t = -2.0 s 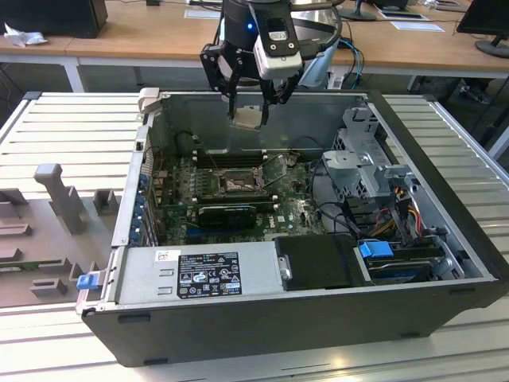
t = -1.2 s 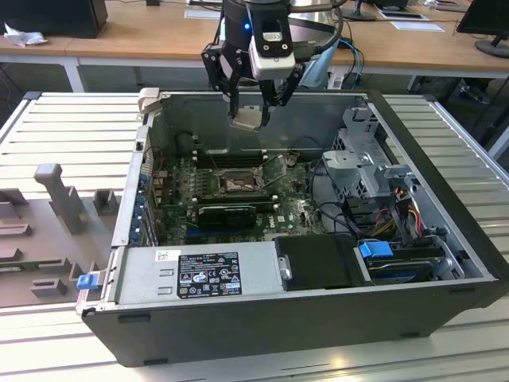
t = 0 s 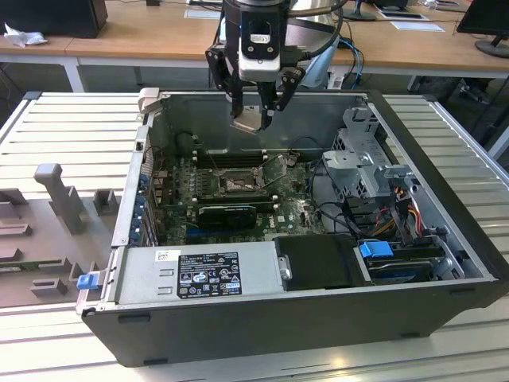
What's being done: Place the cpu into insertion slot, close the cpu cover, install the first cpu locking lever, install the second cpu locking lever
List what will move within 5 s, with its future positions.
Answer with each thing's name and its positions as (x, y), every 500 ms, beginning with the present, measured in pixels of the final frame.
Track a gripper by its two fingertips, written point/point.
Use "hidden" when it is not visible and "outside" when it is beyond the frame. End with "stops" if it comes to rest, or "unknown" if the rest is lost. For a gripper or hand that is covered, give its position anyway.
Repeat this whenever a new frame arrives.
gripper: (263, 127)/(239, 117) (263, 128)/(240, 118) (263, 130)/(240, 120) (263, 131)/(240, 121) (263, 132)/(241, 121) (263, 133)/(243, 121) (263, 134)/(244, 121) (263, 135)/(245, 121) (262, 136)/(247, 122) stops

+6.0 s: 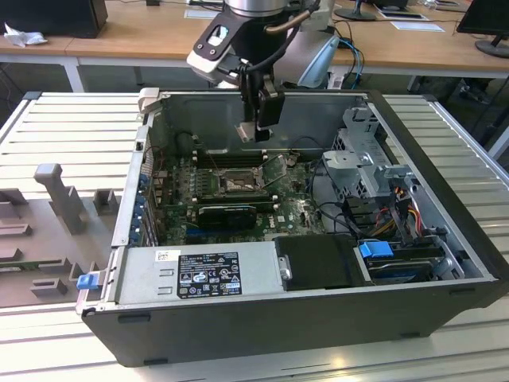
silver square CPU: (252, 131) (253, 132) (253, 134) (253, 137) (252, 141) (252, 145) (251, 150) (250, 154) (249, 159) (248, 163) (247, 168)
gripper: (260, 141)/(251, 124) (259, 141)/(253, 125) (258, 143)/(254, 126) (257, 148)/(254, 131) (256, 153)/(253, 136) (256, 156)/(253, 140) (255, 160)/(252, 143) (255, 164)/(252, 147) (254, 170)/(251, 153) (253, 176)/(250, 159) (251, 178)/(249, 161)

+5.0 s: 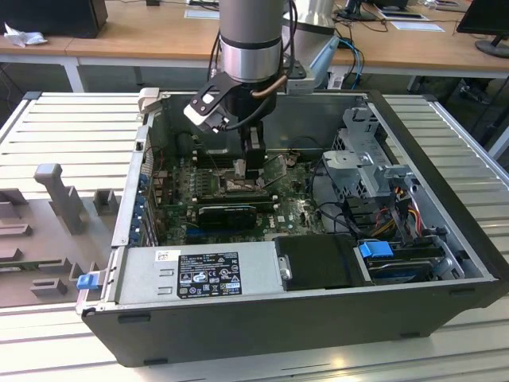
silver square CPU: (247, 168) (247, 169) (246, 170) (246, 172) (245, 174) (243, 175) (242, 177) stops
gripper: (251, 178)/(249, 161) (250, 179)/(248, 163) (250, 180)/(247, 163) (250, 181)/(247, 165) (249, 184)/(247, 167) (248, 186)/(245, 169) (246, 188)/(244, 171) stops

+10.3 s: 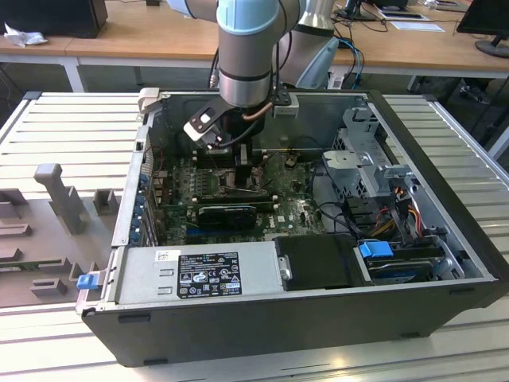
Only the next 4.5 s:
gripper: (241, 187)/(239, 172) (240, 182)/(240, 177) (240, 178)/(240, 177) (240, 176)/(240, 176) (243, 177)/(243, 177) (246, 177)/(246, 176) (250, 174)/(250, 173) (254, 170)/(254, 170) (256, 165)/(256, 165) (264, 163)/(264, 163)

